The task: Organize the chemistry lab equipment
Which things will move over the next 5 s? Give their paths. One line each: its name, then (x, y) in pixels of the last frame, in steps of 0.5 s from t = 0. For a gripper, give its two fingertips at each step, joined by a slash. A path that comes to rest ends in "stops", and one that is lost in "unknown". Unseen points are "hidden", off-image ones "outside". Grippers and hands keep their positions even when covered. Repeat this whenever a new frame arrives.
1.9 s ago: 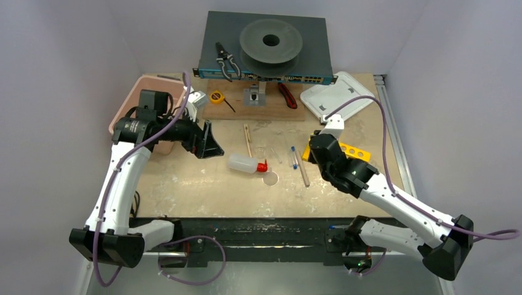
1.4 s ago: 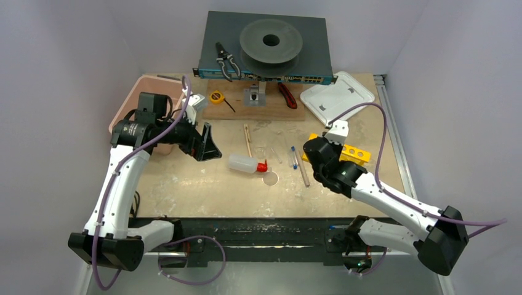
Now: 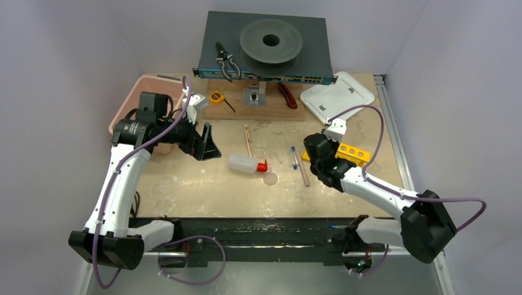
robot's right gripper: (325, 140)/(327, 141) (325, 141)/(327, 142) (324, 144)/(327, 145) (324, 146)/(327, 147) (320, 145)/(330, 148) (322, 142)/(330, 144) (311, 144)/(319, 147) (280, 143)/(285, 143) (283, 148)/(287, 148) (277, 155)/(282, 155) (273, 154)/(277, 154)

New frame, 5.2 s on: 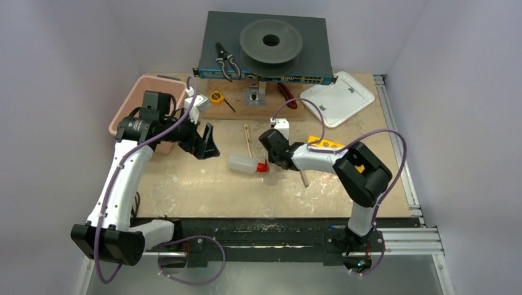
clear glass test tube: hidden (272, 133) (254, 146) (228, 156) (216, 160) (210, 160) (208, 157) (207, 150) (212, 155) (217, 152) (223, 149)
robot's left gripper: (203, 140)/(220, 153) (206, 140)/(219, 158) (200, 141)/(207, 175) (205, 142)/(206, 165) (210, 142)/(208, 158) (209, 145)/(208, 152) (208, 148)/(207, 150) (204, 147)/(205, 151) (219, 157)/(220, 160) (223, 154)/(225, 156) (223, 151)/(225, 154)
robot's right gripper: (275, 154)/(276, 154) (275, 133)/(276, 133) (258, 152)/(259, 151) (227, 160)/(228, 159) (216, 159)/(217, 159) (207, 160)/(208, 159) (207, 159)/(207, 158) (206, 145)/(218, 137) (223, 146)/(234, 134) (217, 147)/(224, 139) (218, 144)/(219, 143)

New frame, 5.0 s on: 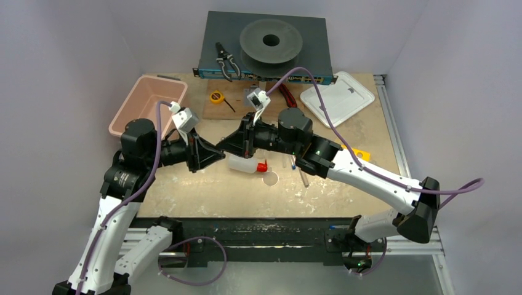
robot's left gripper: (224, 151)/(225, 154) (212, 141)/(228, 157) (206, 143)/(224, 156) (205, 141)/(223, 153) (204, 138)/(223, 151) stops
robot's right gripper: (218, 145)/(219, 144) (279, 134)/(281, 134) (338, 147)/(340, 148) (353, 158)/(355, 159) (358, 161)/(359, 163) (354, 150)/(356, 151) (354, 151)/(355, 153) (354, 153)/(355, 154) (354, 155)/(356, 156) stops

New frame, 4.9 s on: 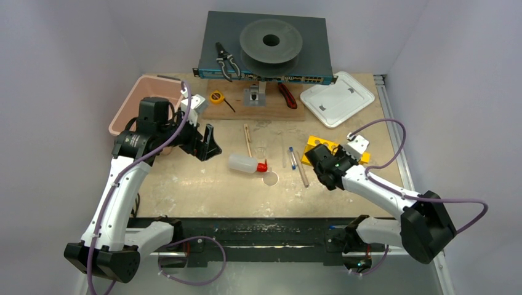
pink plastic bin: (150, 112) (150, 112) (150, 112) (150, 112) (150, 112) (150, 112) (150, 112) (150, 112) (150, 112) (156, 123) (170, 142)
yellow test tube rack: (336, 155) (336, 155) (336, 155) (337, 155) (338, 154) (349, 155) (360, 156) stops
robot's left gripper: (203, 137)/(221, 150) (202, 136)/(220, 149) (200, 136)/(219, 149) (193, 136)/(213, 147) (191, 137)/(211, 148) (188, 138)/(209, 150) (186, 138)/(207, 150) (168, 123)/(193, 132) (162, 122)/(175, 126) (166, 142)/(169, 143) (169, 173)/(171, 175)
robot's right gripper: (353, 157)/(354, 158) (348, 153)/(357, 160) (334, 143)/(338, 146) (298, 146)/(302, 147) (303, 144)/(306, 145) (321, 138)/(324, 139) (335, 135)/(338, 137) (317, 127)/(322, 130) (305, 124)/(308, 125) (305, 127)/(307, 128) (305, 131)/(307, 131)

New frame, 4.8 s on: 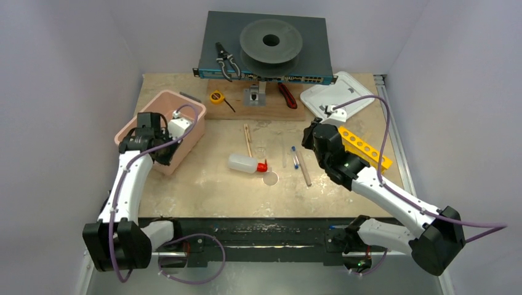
pink plastic bin: (161, 131) (178, 148) (188, 150) stops
clear round dish: (270, 178) (270, 178) (270, 178) (270, 178) (270, 178) (247, 163) (224, 147) (204, 149) (201, 157) stops
robot's left gripper: (168, 157)/(171, 159) (171, 183)/(173, 186) (168, 180)/(171, 188) (165, 153)/(176, 167) (140, 155)/(158, 159) (141, 157)/(159, 161) (143, 156)/(160, 160) (147, 156)/(164, 161) stops
robot's right gripper: (305, 129)/(307, 130) (301, 135)/(303, 136) (286, 141)/(298, 142) (265, 157)/(281, 155) (264, 165)/(277, 162) (273, 164)/(275, 164) (254, 130)/(255, 130) (200, 138)/(202, 137) (185, 133)/(199, 124) (220, 138)/(236, 127) (239, 179)/(252, 160)

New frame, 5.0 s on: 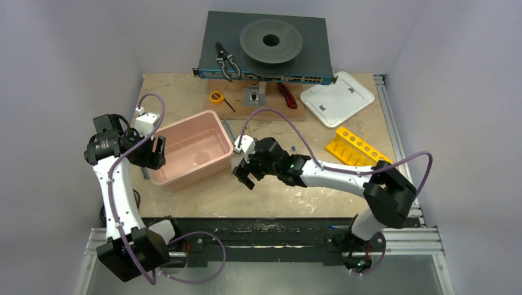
pink plastic bin: (188, 150) (188, 150) (188, 150) (188, 150) (188, 150) (188, 150) (188, 150) (189, 153) (190, 171) (192, 168) (194, 163)
wash bottle with red cap: (250, 165) (251, 167) (254, 170) (251, 166) (216, 125) (203, 148) (200, 151) (201, 158) (206, 176) (208, 173) (210, 168)
clear round dish: (201, 157) (201, 157) (201, 157) (201, 157) (201, 157) (201, 157) (201, 157) (199, 160) (187, 175) (190, 173) (194, 170)
robot's left gripper: (148, 156)/(165, 161) (148, 157)/(165, 162) (147, 157)/(164, 162) (146, 156)/(164, 162) (143, 155)/(161, 159) (141, 161)/(158, 163) (142, 164)/(156, 167) (146, 166)/(156, 168) (147, 165)/(152, 167) (151, 167)/(153, 167) (155, 165)/(157, 166)
robot's right gripper: (240, 179)/(252, 159) (235, 171)/(246, 153) (240, 179)/(248, 165) (247, 175)/(255, 165) (207, 129)/(216, 117) (194, 154)/(201, 144) (190, 146)/(200, 131) (209, 132)/(224, 117) (262, 133)/(279, 129) (267, 142)/(276, 140) (269, 138)/(271, 138)

